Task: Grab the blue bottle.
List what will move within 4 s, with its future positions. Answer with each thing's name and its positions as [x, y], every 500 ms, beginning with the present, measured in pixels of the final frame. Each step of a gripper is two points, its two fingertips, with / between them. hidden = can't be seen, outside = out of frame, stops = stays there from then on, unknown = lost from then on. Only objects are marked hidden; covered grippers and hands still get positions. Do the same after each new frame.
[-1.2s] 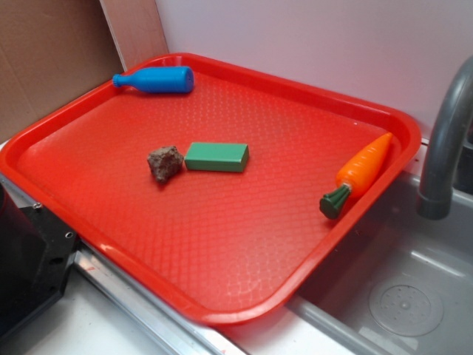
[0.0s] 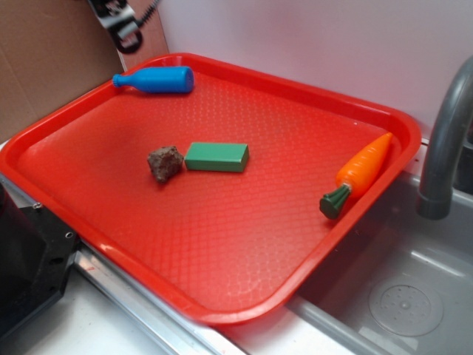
blue plastic bottle: [156, 80] [156, 80] [156, 80] [155, 81] [152, 84] [146, 82] [123, 62] [101, 42] [88, 12]
robot's right gripper: [121, 16]/[140, 42] [146, 46]/[145, 69] [159, 56]/[159, 82] [170, 67]/[168, 96] [170, 71]/[172, 100] [179, 75]/[181, 103] [183, 79]/[185, 102] [149, 30]/[164, 57] outside

